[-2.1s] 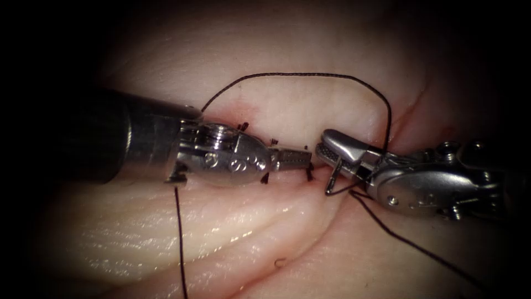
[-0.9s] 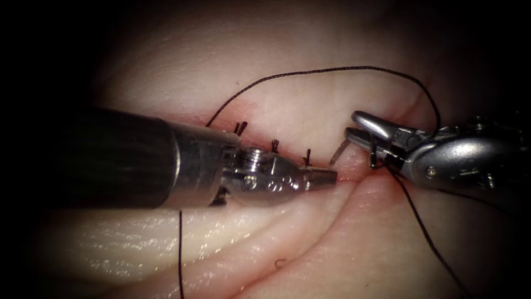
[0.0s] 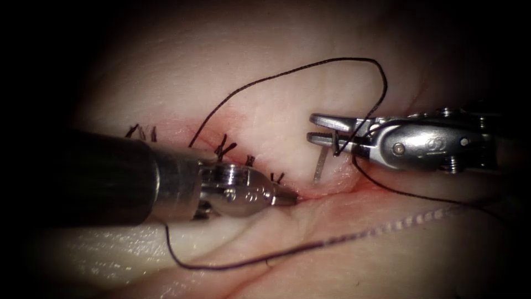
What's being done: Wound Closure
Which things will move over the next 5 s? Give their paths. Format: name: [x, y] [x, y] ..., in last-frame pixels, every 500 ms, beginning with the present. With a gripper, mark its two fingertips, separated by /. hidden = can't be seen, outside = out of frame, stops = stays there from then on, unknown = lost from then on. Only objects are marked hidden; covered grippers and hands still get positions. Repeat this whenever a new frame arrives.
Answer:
curved suture needle: [326, 149] [318, 162] [315, 168] [312, 178] [330, 164] [333, 146] [335, 135] [338, 147] [344, 181] [348, 204] [344, 186]
black suture thread: [287, 162] [285, 162] [286, 162] [286, 158] [289, 170] [264, 144] [248, 129] [246, 130] [244, 134] [241, 134] [235, 121]
left gripper: [299, 195]/[296, 202] [295, 195]/[293, 203] [293, 194]/[291, 203] [292, 194]/[290, 202] [301, 197]/[300, 206] [309, 208]/[307, 217] [313, 215]/[311, 224] [313, 216]/[311, 224] [317, 217]/[314, 226] [318, 218]/[315, 227] [311, 213]/[308, 223]
right gripper: [311, 119]/[308, 137] [301, 134]/[297, 152] [301, 140]/[298, 157] [295, 150]/[290, 168] [316, 133]/[313, 151] [315, 113]/[312, 129] [314, 102]/[312, 116] [314, 116]/[312, 128] [315, 147]/[313, 158] [315, 166]/[314, 178] [313, 135]/[314, 164]

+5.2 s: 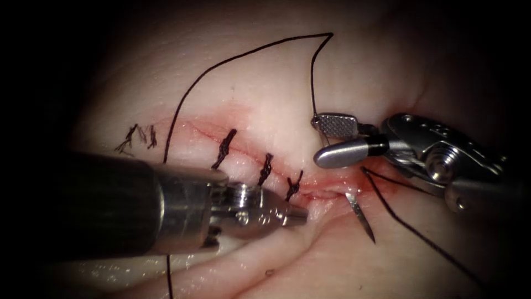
curved suture needle: [342, 179] [340, 178] [347, 184] [359, 195] [362, 187] [360, 185] [355, 189] [352, 213] [321, 191] [337, 77] [347, 116]
black suture thread: [232, 116] [233, 116] [237, 117] [244, 119] [250, 118] [250, 117] [251, 117] [251, 127] [249, 136] [238, 125] [243, 123]
left gripper: [308, 211]/[305, 222] [308, 211]/[306, 222] [310, 208]/[308, 219] [314, 202]/[311, 214] [361, 196]/[360, 220] [375, 194]/[372, 223] [387, 212]/[383, 229] [388, 240]/[389, 261] [353, 224]/[355, 251] [379, 107]/[380, 137] [382, 150]/[380, 173]
right gripper: [313, 122]/[314, 159] [303, 118]/[301, 145] [306, 122]/[305, 142] [323, 131]/[326, 161] [395, 127]/[406, 160] [455, 116]/[468, 149] [461, 78]/[465, 124] [429, 67]/[425, 128] [373, 165]/[370, 185] [387, 209]/[386, 218] [392, 171]/[396, 189]

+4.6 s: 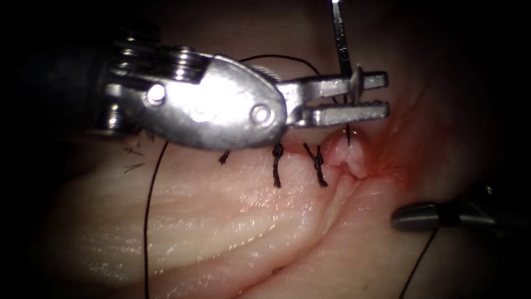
curved suture needle: [344, 50] [348, 133] [357, 169] [365, 174] [384, 171] [398, 163] [393, 158] [380, 152] [365, 146] [350, 139] [344, 142]
black suture thread: [236, 122] [245, 123] [250, 124] [253, 124] [256, 125] [260, 125] [258, 125] [254, 126] [250, 127] [246, 129] [245, 133]
left gripper: [387, 79]/[388, 110] [381, 168]/[378, 189] [385, 208]/[380, 225] [393, 215]/[388, 233] [368, 184]/[368, 217] [355, 173]/[356, 194] [349, 177]/[347, 184] [341, 178]/[337, 187] [335, 180]/[327, 192] [328, 182]/[318, 197] [330, 177]/[321, 195]
right gripper: [394, 214]/[392, 223] [391, 160]/[397, 180] [364, 141]/[373, 166] [346, 142]/[349, 154] [367, 133]/[366, 144] [388, 119]/[387, 131] [389, 109]/[388, 122] [380, 102]/[377, 116] [368, 96]/[363, 111] [357, 90]/[350, 106] [350, 99]/[342, 115]

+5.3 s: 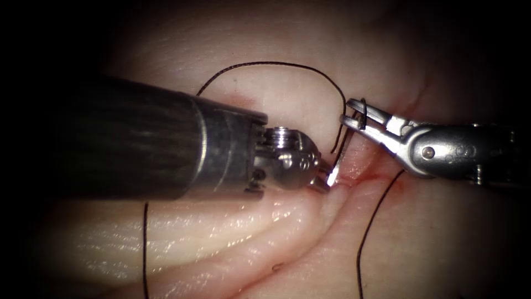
black suture thread: [245, 134] [237, 136] [237, 134] [237, 132] [232, 123] [231, 126] [232, 127] [233, 125] [230, 122] [228, 122] [221, 127]
left gripper: [334, 173]/[327, 191] [343, 203]/[340, 213] [329, 203]/[328, 214] [316, 203]/[315, 214] [315, 203]/[314, 215] [315, 211]/[314, 222] [327, 222]/[325, 232] [332, 221]/[330, 230] [322, 221]/[319, 231] [313, 218]/[311, 228] [309, 219]/[308, 228]
right gripper: [348, 102]/[342, 120] [334, 110]/[329, 127] [334, 103]/[329, 120] [334, 97]/[329, 113] [339, 90]/[335, 105] [334, 99]/[330, 113] [335, 99]/[331, 113] [338, 98]/[334, 111] [337, 96]/[334, 110] [335, 97]/[332, 112] [328, 109]/[326, 124]

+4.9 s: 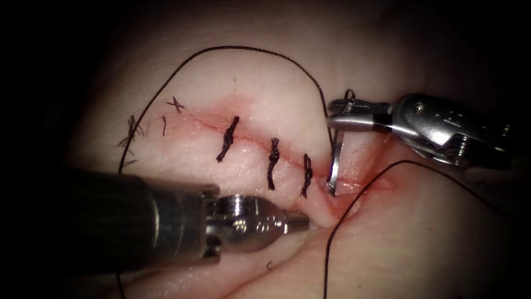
curved suture needle: [339, 143] [335, 152] [334, 167] [337, 176] [339, 170] [342, 164] [345, 162] [350, 174] [355, 186] [358, 186] [359, 170]
black suture thread: [222, 126] [213, 130] [206, 138] [206, 144] [206, 141] [207, 138] [210, 134] [223, 129] [235, 124] [238, 120] [216, 130]
left gripper: [310, 218]/[309, 228] [306, 220]/[304, 228] [303, 223]/[301, 231] [304, 226]/[303, 233] [327, 240]/[326, 248] [350, 254]/[348, 263] [366, 263]/[365, 273] [356, 252]/[355, 262] [346, 241]/[345, 252] [340, 230]/[339, 242] [345, 210]/[343, 235]
right gripper: [329, 105]/[328, 121] [323, 123]/[320, 137] [319, 145]/[319, 159] [321, 155]/[320, 168] [323, 147]/[322, 158] [325, 139]/[324, 148] [327, 135]/[327, 142] [330, 149]/[330, 156] [332, 162]/[334, 169] [334, 156]/[341, 162] [346, 114]/[372, 113]

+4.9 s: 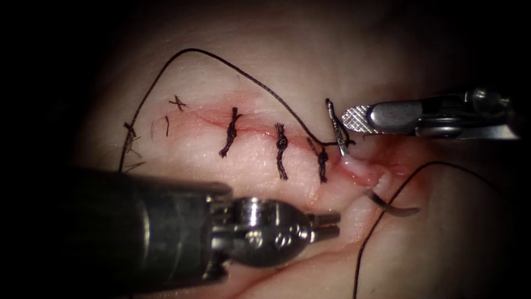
curved suture needle: [358, 172] [362, 164] [364, 165] [361, 163] [361, 190] [363, 225] [363, 266] [323, 272] [285, 272] [281, 269] [276, 266]
black suture thread: [217, 130] [216, 131] [216, 131] [214, 131] [215, 134] [217, 137] [216, 141] [226, 143] [236, 146] stops
left gripper: [340, 217]/[339, 232] [365, 181]/[356, 246] [401, 160]/[397, 216] [402, 168]/[400, 194] [398, 200]/[399, 221] [396, 237]/[399, 260] outside outside outside outside outside
right gripper: [343, 117]/[368, 116] [361, 103]/[386, 98] [368, 104]/[395, 102] [372, 108]/[399, 108] [382, 111]/[411, 112] [394, 114]/[425, 116] [403, 109]/[430, 130] [374, 153]/[386, 178] [346, 196]/[344, 219] [341, 199]/[340, 216] [337, 202]/[336, 213]

